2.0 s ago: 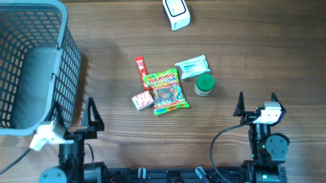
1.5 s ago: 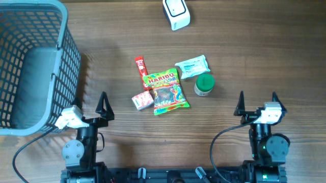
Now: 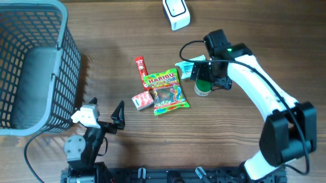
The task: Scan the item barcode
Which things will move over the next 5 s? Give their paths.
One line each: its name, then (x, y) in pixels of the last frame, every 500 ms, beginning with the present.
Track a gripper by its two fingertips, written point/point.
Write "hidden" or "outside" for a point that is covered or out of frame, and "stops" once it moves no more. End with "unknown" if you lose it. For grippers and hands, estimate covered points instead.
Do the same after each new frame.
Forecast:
small jar with green lid: (204, 85) (204, 85) (204, 85) (199, 81) (190, 85) hidden hidden hidden hidden (250, 55) (249, 53)
robot's right gripper: (195, 77)/(218, 84) (194, 85)/(217, 90) (196, 87)/(211, 89) (188, 81)/(205, 84) (177, 84)/(192, 88) (167, 32)/(181, 31) outside outside (178, 5)/(194, 4) (287, 26)/(302, 35) (248, 34)/(268, 47)

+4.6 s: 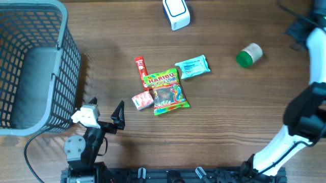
small jar with green lid: (250, 55) (248, 53) (247, 51) (247, 52) (247, 52) (294, 58) hidden (325, 88) stops
robot's right gripper: (295, 32)/(312, 44) (238, 39)/(257, 53) (230, 39)/(239, 60) (240, 40)/(248, 60) (241, 47)/(247, 60) (295, 54)/(300, 69) outside outside (194, 55)/(217, 62) (177, 69)/(198, 62) (193, 67)/(195, 67)

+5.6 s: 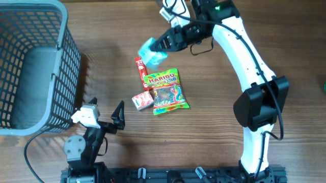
light blue wipes packet: (152, 53) (140, 55) (151, 32) (164, 9) (201, 20) (261, 46) (309, 67) stops
green Haribo candy bag: (167, 91) (167, 91) (167, 91) (167, 91) (167, 91) (167, 91) (167, 91) (167, 91) (167, 91) (168, 90) (167, 84)
robot's right gripper: (151, 48)/(151, 48) (140, 55)/(139, 53) (152, 46)/(153, 45) (164, 9)/(166, 8) (171, 20)/(172, 20) (284, 22)/(286, 22) (297, 46)/(320, 57) (191, 53)/(216, 54) (155, 97)/(178, 91) (158, 93)/(180, 86) (171, 90)/(172, 90)

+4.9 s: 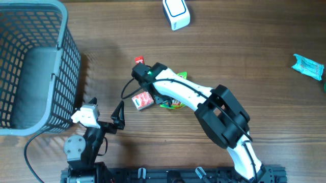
green Haribo candy bag: (170, 90) (159, 65) (154, 66) (155, 69) (155, 79) (183, 71) (183, 71) (177, 78) (181, 74) (181, 61) (167, 42)
robot's right gripper: (174, 94)/(174, 94) (158, 62)/(158, 62) (153, 64)/(152, 64) (155, 73)/(155, 73) (159, 76)/(162, 78) (193, 69)/(204, 72) (188, 67)/(204, 65) (177, 73)/(180, 72) (184, 55)/(184, 55) (184, 48)/(184, 48) (167, 40)/(167, 40)

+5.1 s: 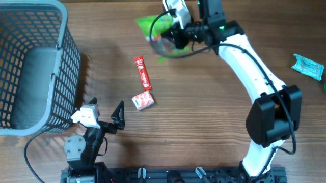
green Haribo candy bag: (163, 38) hidden hidden (177, 3) hidden hidden (301, 57) stops
robot's right gripper: (163, 31)/(163, 31) outside outside (167, 0)/outside outside (285, 10)/(285, 10) (296, 41)/(322, 46) (160, 63)/(179, 55) (149, 99)/(164, 91) (142, 101)/(157, 93) (147, 100)/(148, 100)

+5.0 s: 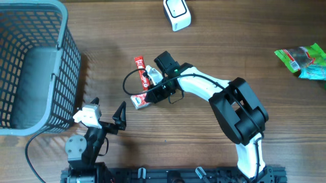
small pink tissue pack: (141, 100) (146, 73) (172, 78) (152, 21) hidden hidden (178, 2) (187, 4) hidden (302, 103) (302, 103)
robot's right gripper: (147, 100)/(148, 100) (156, 73)/(156, 72) (182, 73)/(183, 71) (159, 22)/(160, 22) (179, 3)/(179, 4) outside (165, 5)/(165, 6) (256, 19)/(257, 20) (293, 87)/(294, 88) (221, 38)/(243, 51) (139, 65)/(159, 59)

